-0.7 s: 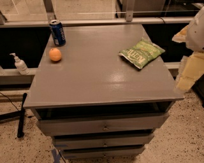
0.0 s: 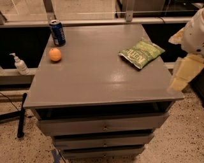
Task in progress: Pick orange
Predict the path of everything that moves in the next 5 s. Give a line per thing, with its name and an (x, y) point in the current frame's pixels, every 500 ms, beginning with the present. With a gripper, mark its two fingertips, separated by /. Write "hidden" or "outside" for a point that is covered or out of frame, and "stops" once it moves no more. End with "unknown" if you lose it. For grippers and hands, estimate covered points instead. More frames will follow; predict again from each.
orange: (55, 54) (55, 54) (55, 54) (55, 54) (55, 54) (55, 54) (55, 54) (55, 54) (55, 54) (56, 52) (58, 47)
robot gripper: (171, 91)/(169, 41) (128, 82)/(134, 43) (107, 77)/(117, 42) (98, 73)/(110, 40) (89, 70)/(104, 38) (76, 64)/(91, 34) (62, 63)/(76, 36) (50, 65)/(64, 39) (47, 64)/(57, 44) (47, 59)/(54, 45) (50, 52)/(55, 41)

